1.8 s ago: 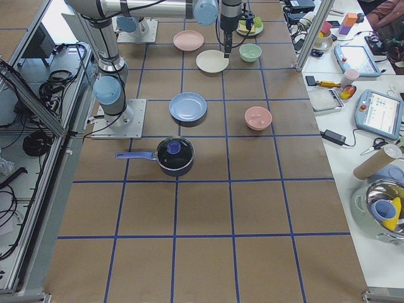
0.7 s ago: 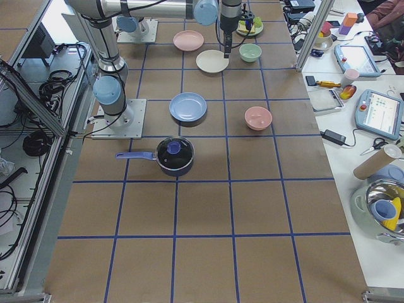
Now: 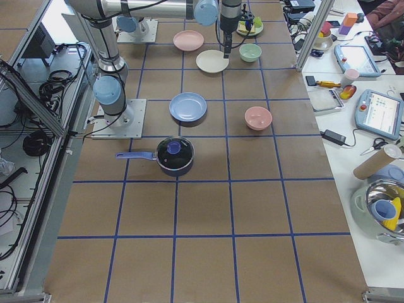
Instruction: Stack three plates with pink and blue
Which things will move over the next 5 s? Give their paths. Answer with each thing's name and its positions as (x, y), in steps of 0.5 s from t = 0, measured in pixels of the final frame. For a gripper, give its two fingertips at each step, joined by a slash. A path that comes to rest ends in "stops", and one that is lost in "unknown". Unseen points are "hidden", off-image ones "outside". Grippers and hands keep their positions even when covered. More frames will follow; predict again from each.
robot's left gripper: outside outside outside outside outside outside/(205, 2) (197, 20)/(196, 28) (189, 36)/(187, 46) (185, 42)/(183, 49) (184, 45)/(182, 49) (184, 47)/(184, 48)

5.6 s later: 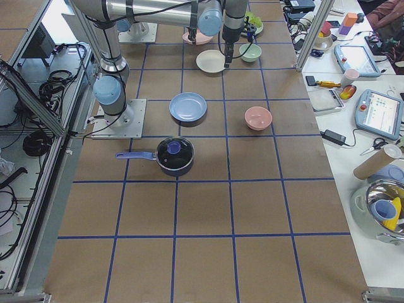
pink plate: (198, 35) hidden hidden hidden (213, 59) stops
robot's left gripper: (196, 42)/(196, 42) (209, 37)/(209, 38) (218, 48)/(218, 48) (215, 59)/(215, 60) (212, 61)/(212, 62) (212, 62)/(211, 66) (215, 48)/(214, 59) (214, 24)/(213, 33) (210, 2)/(210, 10) outside/(208, 0) outside
robot's right gripper: (227, 54)/(226, 67) (222, 65)/(222, 78) (215, 76)/(215, 89) (202, 90)/(202, 103) (193, 101)/(192, 114) (191, 106)/(190, 119) (190, 108)/(189, 122) (190, 109)/(188, 122) (186, 113)/(184, 126) (185, 115)/(183, 127) (184, 120)/(183, 125)

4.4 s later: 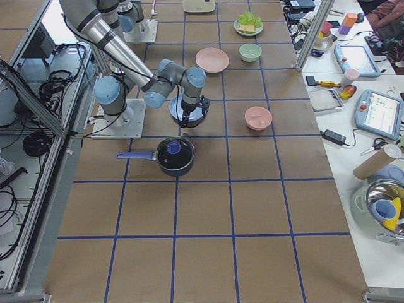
blue plate: (187, 107) (187, 107) (189, 106) (190, 104) (192, 101) (196, 94) (206, 80) (218, 63) (219, 58) (218, 55) (216, 55)
robot's right gripper: (186, 114)/(183, 127) (184, 119)/(183, 126) (185, 121)/(184, 123) (188, 117)/(188, 119) (189, 114)/(189, 115) (193, 107)/(193, 108) (201, 90)/(201, 90) (213, 72)/(213, 73) (215, 63)/(215, 63) (212, 63)/(212, 64) (210, 65)/(210, 65)

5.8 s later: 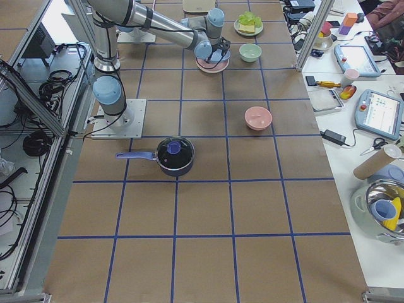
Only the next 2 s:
robot's right gripper: (208, 61)/(208, 62) (208, 60)/(207, 63) (219, 57)/(216, 67) (230, 59)/(230, 71) (233, 49)/(234, 62)

